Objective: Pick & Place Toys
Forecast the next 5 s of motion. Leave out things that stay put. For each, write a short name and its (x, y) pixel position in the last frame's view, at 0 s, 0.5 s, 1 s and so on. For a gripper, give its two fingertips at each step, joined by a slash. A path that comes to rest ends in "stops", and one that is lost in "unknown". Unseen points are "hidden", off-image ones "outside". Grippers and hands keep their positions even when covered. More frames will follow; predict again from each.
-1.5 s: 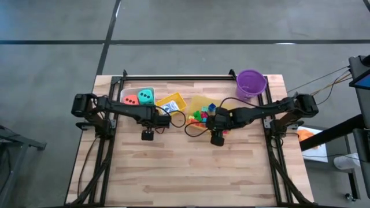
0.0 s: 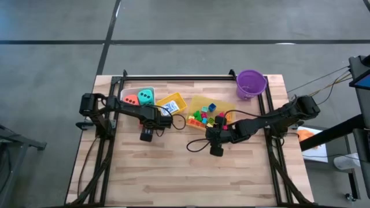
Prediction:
orange toy block: hidden hidden hidden (121, 148) (121, 148) (121, 148) (123, 149) (125, 152) (127, 154) (129, 154) (147, 147)
robot's left gripper: (150, 122)/(148, 128) (148, 123)/(148, 125) (154, 125)/(154, 128) (138, 132)/(138, 141) (122, 138)/(129, 149) (117, 141)/(127, 149) (118, 146)/(129, 152) (121, 152)/(131, 158) (123, 152)/(131, 159) (125, 152)/(131, 158) (141, 150)/(147, 156)

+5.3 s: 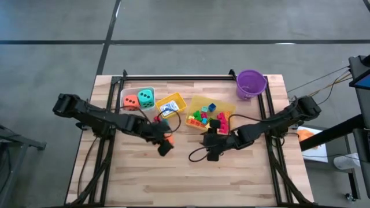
orange toy block: (168, 138) (177, 135) (186, 131) (186, 132) (186, 132) (186, 132) (186, 132) (190, 132) (205, 114) (209, 114) (211, 117)
robot's left gripper: (167, 140)/(171, 147) (189, 130)/(188, 140) (190, 131)/(189, 141) (191, 130)/(189, 141) (191, 132)/(188, 143) (192, 131)/(188, 145) (191, 132)/(188, 144) (187, 133)/(184, 144) (173, 124)/(175, 134) (167, 119)/(172, 128) (166, 117)/(171, 126)
robot's right gripper: (201, 143)/(201, 136) (191, 141)/(192, 133) (188, 137)/(190, 129) (187, 136)/(189, 128) (186, 138)/(187, 133) (186, 137)/(187, 134) (186, 138)/(187, 134) (190, 139)/(190, 136) (208, 122)/(209, 119) (215, 117)/(216, 115) (216, 123)/(217, 121)

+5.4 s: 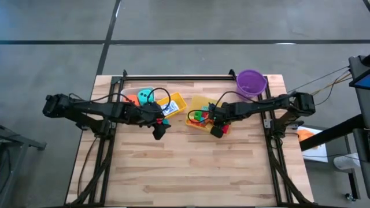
robot's left gripper: (165, 117)/(170, 125) (165, 116)/(170, 125) (164, 117)/(169, 125) (158, 117)/(163, 127) (152, 117)/(160, 122) (151, 121)/(161, 123) (150, 121)/(159, 122) (151, 121)/(158, 122) (152, 122)/(160, 123) (151, 122)/(156, 123) (152, 123)/(156, 124)
robot's right gripper: (215, 123)/(216, 121) (215, 124)/(216, 122) (214, 127)/(217, 121) (215, 129)/(218, 121) (214, 128)/(217, 120) (215, 134)/(217, 124) (216, 136)/(217, 126) (213, 136)/(216, 127) stops

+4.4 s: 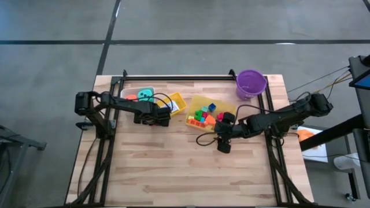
pink toy block: (154, 121) (159, 122) (165, 122) (178, 133) (180, 130) (183, 129) (185, 130) (188, 131) (195, 129) (209, 121) (223, 113)
robot's left gripper: (151, 122)/(157, 123) (152, 122)/(156, 123) (160, 127)/(163, 128) (178, 136)/(179, 140) (182, 133)/(182, 137) (185, 132)/(185, 136) (185, 133)/(185, 136) (185, 131)/(185, 138) (180, 134)/(182, 144) (177, 126)/(181, 135) (175, 125)/(180, 134)
robot's right gripper: (214, 138)/(216, 128) (213, 138)/(215, 128) (208, 140)/(208, 129) (194, 134)/(195, 122) (190, 132)/(191, 120) (185, 129)/(187, 117) (184, 124)/(185, 122) (186, 124)/(186, 124) (202, 122)/(202, 122) (224, 109)/(224, 109) (228, 107)/(228, 107)

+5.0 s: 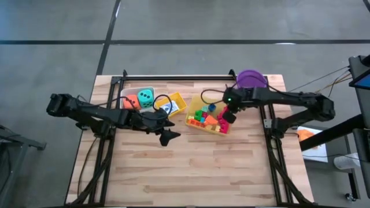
robot's left gripper: (175, 125)/(180, 134) (174, 124)/(179, 134) (173, 124)/(179, 134) (172, 125)/(178, 134) (171, 125)/(177, 134) (165, 123)/(174, 128) (162, 124)/(173, 128) (159, 123)/(171, 124) (161, 121)/(171, 121) (164, 123)/(168, 123) (165, 129)/(169, 130)
robot's right gripper: (228, 107)/(228, 107) (228, 107)/(228, 107) (227, 107)/(227, 107) (225, 110)/(225, 110) (225, 110)/(225, 110) (223, 117)/(226, 112) (224, 116)/(228, 110) (224, 113)/(227, 107) (223, 118)/(226, 111) stops

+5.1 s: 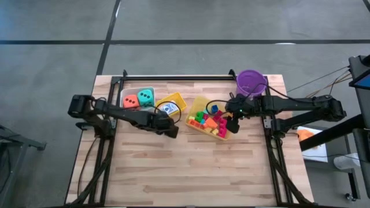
light blue toy block: hidden (186, 125) (188, 122) (189, 122) (189, 125) (190, 128) (195, 129) (203, 115) (202, 110) hidden hidden
robot's left gripper: (166, 129)/(170, 131) (183, 125)/(185, 127) (190, 118)/(191, 121) (191, 117)/(191, 121) (191, 119)/(191, 123) (191, 118)/(191, 126) (182, 117)/(183, 129) (165, 112)/(170, 123) (153, 104)/(163, 113) stops
robot's right gripper: (223, 118)/(226, 111) (213, 128)/(213, 119) (197, 128)/(199, 119) (187, 126)/(190, 118) (183, 126)/(185, 120) (184, 128)/(186, 123) (188, 130)/(190, 124) (202, 118)/(203, 113) (198, 113)/(199, 109) (197, 113)/(199, 109) (197, 108)/(199, 104)

